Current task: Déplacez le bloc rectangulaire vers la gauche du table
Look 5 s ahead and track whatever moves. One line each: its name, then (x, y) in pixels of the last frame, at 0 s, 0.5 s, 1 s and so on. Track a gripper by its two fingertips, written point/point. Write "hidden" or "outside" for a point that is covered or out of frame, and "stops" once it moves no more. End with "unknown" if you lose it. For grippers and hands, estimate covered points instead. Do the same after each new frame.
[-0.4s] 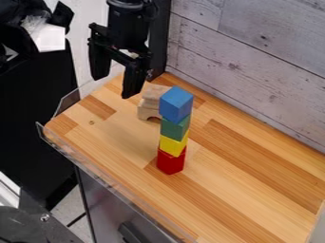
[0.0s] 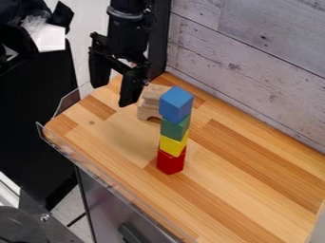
grooved rectangular wooden block: (156, 96) (156, 96) (156, 96) (156, 96) (156, 96) (156, 96) (156, 96) (156, 97) (157, 97) (158, 98) (139, 98)
black robot gripper: (100, 85)/(127, 104) (105, 82)/(125, 102) (110, 80)/(122, 101) (117, 80)/(126, 99) (122, 72)/(130, 90) (135, 76)/(141, 96) (149, 83)/(154, 104) (143, 85)/(151, 104) (144, 94)/(152, 110) (146, 98)/(154, 113) (125, 100)/(136, 113)

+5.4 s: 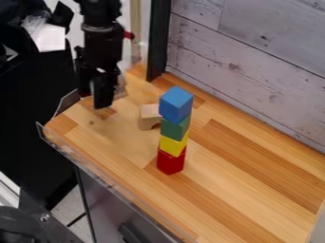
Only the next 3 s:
grooved rectangular wooden block: (108, 90) (100, 105) (98, 115) (102, 117) stops
black robot gripper: (87, 95)/(103, 107) (78, 112)/(98, 121) (75, 124)/(99, 131) (79, 126)/(105, 134) (74, 117)/(106, 126) (70, 97)/(100, 108) (74, 97)/(104, 113)

